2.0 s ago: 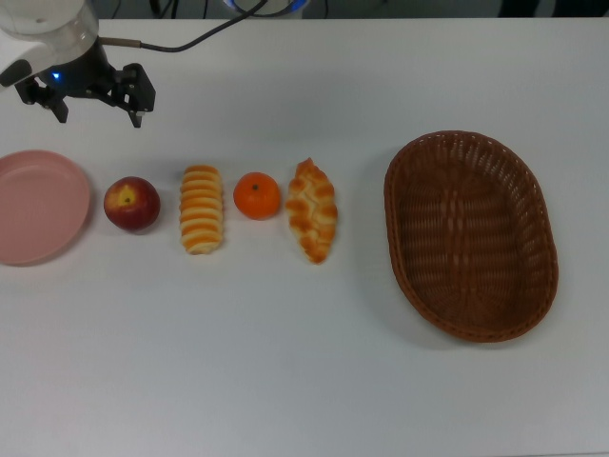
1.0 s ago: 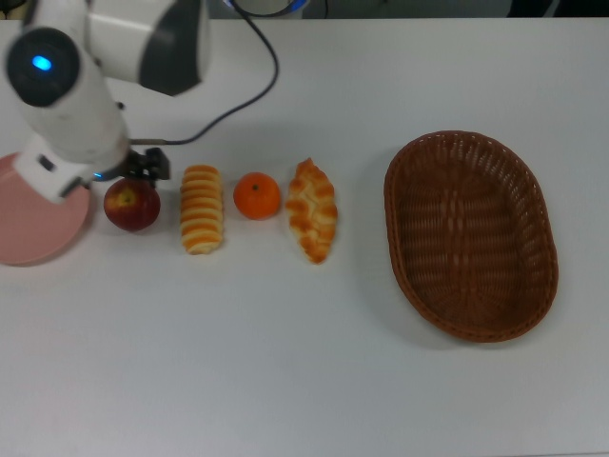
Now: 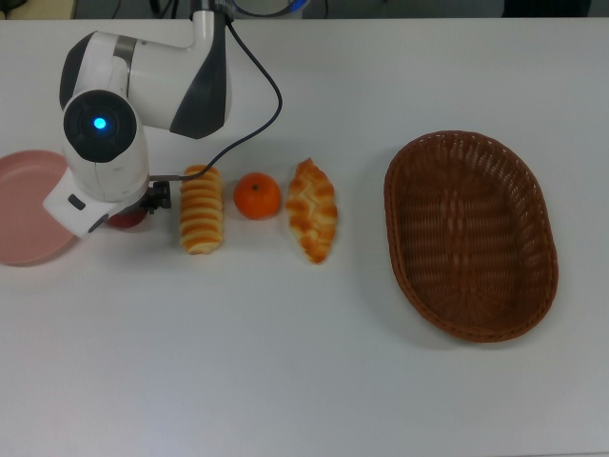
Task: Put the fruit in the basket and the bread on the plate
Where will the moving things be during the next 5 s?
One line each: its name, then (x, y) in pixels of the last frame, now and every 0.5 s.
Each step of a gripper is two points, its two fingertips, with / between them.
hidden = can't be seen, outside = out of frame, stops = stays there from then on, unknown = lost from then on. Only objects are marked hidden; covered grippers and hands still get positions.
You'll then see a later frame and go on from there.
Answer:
red apple: (125, 202) (210, 210) (347, 213) (411, 217) (429, 247) (454, 223) (471, 218) (446, 225) (462, 229) (457, 228) (457, 228)
striped bread roll: (202, 209) (202, 209) (202, 209) (202, 209) (202, 209) (202, 209) (202, 209) (200, 207) (179, 203) (69, 167) (27, 179)
gripper: (96, 211)/(148, 210) (140, 224)/(196, 223) (386, 213)/(439, 203) (396, 210)/(444, 200) (362, 200)/(418, 195) (189, 199)/(249, 200) (169, 212)/(224, 210) (174, 213)/(212, 212) (170, 211)/(182, 212) (58, 170)/(71, 172) (6, 178)/(32, 181)

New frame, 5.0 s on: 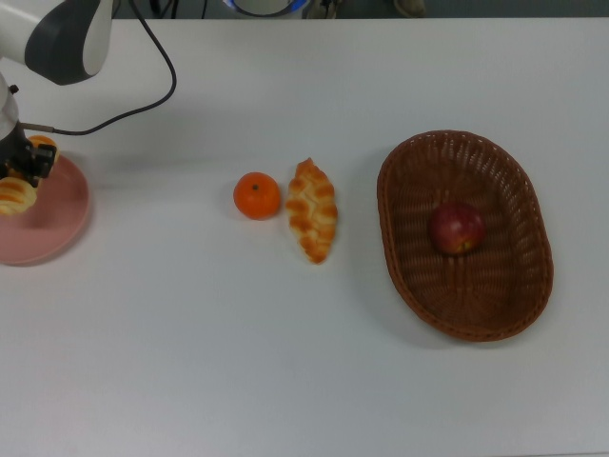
red apple: (457, 228) (457, 228) (457, 228) (457, 228) (457, 228) (457, 228) (457, 228) (457, 228) (455, 214) (458, 217) (453, 211)
striped bread roll: (26, 176) (41, 208) stops
orange: (257, 195) (257, 195) (257, 195) (260, 196) (264, 196) hidden hidden (344, 176) (399, 167) (422, 166) (422, 165)
brown wicker basket: (465, 235) (465, 235) (465, 235) (465, 235) (465, 235) (465, 235) (465, 235) (465, 235) (459, 229) stops
gripper: (7, 178)/(30, 181) (8, 185)/(66, 190) (144, 162)/(204, 153) (213, 170)/(267, 156) (224, 187)/(275, 174) (226, 198)/(277, 187) (236, 198)/(278, 188) (319, 175)/(364, 163) (405, 157)/(441, 144) (398, 163)/(443, 150) (318, 173)/(371, 165)

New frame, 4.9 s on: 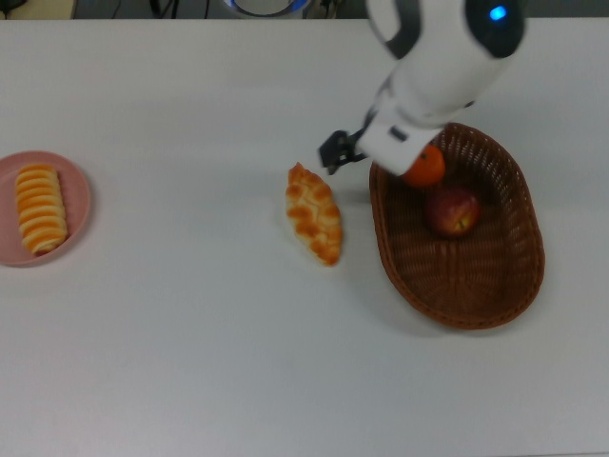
braided pointed bread: (314, 213) (314, 213) (314, 213) (307, 216) (186, 208) (38, 197) (7, 192) (10, 191) stops
gripper: (335, 169)/(388, 160) (292, 189)/(343, 181) (287, 202)/(334, 193) (293, 208)/(319, 203) (220, 207)/(233, 208) (23, 187)/(36, 191) outside/(1, 193) outside/(7, 193) (34, 104)/(103, 118) (103, 110)/(173, 116) (142, 114)/(211, 115)

